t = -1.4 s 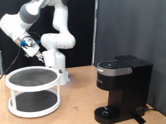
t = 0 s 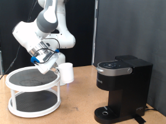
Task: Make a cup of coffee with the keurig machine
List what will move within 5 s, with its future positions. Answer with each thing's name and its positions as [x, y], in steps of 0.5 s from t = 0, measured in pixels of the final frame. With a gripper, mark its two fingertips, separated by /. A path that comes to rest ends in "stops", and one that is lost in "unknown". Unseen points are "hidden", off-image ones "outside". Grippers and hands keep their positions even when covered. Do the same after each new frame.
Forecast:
white mug: [65, 73] [69, 82] [73, 91] [78, 98] [88, 101] [96, 103] [99, 104] [102, 105] stops
gripper: [58, 72]/[58, 72] [62, 76]/[62, 76] [64, 86]/[64, 86] [70, 96]/[70, 96] [81, 99]/[81, 99] [92, 100]/[92, 100] [96, 100]/[96, 100] [96, 100]/[96, 100] [95, 98]/[95, 103] [87, 96]/[87, 104] [83, 95]/[82, 102]

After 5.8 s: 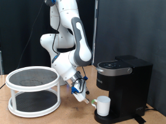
coffee machine lid with silver handle: [114, 68] [114, 68] [114, 68] [114, 68] [114, 68] [114, 68] [114, 68] [114, 68] [114, 66] [116, 59] [125, 57]
gripper: [88, 94]/[88, 101] [91, 93]/[91, 100] [92, 93]/[92, 100] [92, 94]/[92, 100] [93, 94]/[93, 101] [85, 95]/[85, 102] [89, 86]/[91, 92] [91, 75]/[93, 80] [93, 69]/[95, 73] [98, 55]/[100, 56] [102, 42]/[103, 43]

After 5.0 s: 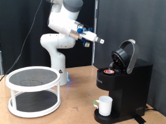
gripper: [102, 42]/[103, 43] [104, 36]/[105, 36] [105, 34]/[108, 33] [115, 29]/[118, 28] [127, 28]/[128, 28] [133, 31]/[134, 31] [135, 36]/[135, 36] [134, 40]/[134, 40] [131, 38]/[131, 38] [123, 41]/[123, 41] [128, 29]/[128, 29]

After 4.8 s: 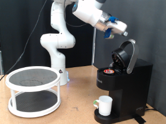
coffee machine lid with silver handle: [125, 57] [125, 57] [125, 57] [124, 57] [123, 57] [121, 57] [116, 62] [114, 67] [114, 68] stops
gripper: [125, 35]/[125, 35] [131, 29]/[131, 29] [136, 36]/[136, 36] [136, 40]/[136, 40] [132, 39]/[132, 39] [125, 39]/[125, 39] [111, 48]/[111, 48] [101, 60]/[101, 60] [93, 69]/[93, 69] [91, 70]/[91, 70] [91, 66]/[91, 66]

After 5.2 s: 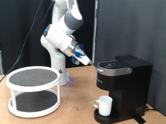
gripper: [91, 62]/[91, 62] [91, 51]/[91, 51] [89, 45]/[89, 45] [90, 44]/[90, 44] [90, 43]/[90, 43] [90, 43]/[90, 43] [92, 41]/[92, 41] [100, 38]/[100, 38] [111, 36]/[111, 36] [120, 36]/[120, 36] [121, 40]/[123, 38]

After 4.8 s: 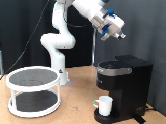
gripper: [122, 38]/[123, 38] [117, 40]/[124, 38] [112, 39]/[123, 35] [109, 37]/[118, 36] [106, 37]/[111, 39] [102, 39]/[108, 41] [104, 36]/[111, 36] [106, 42]/[111, 42] [111, 52]/[111, 52] [112, 61]/[112, 61] [111, 65]/[111, 65]

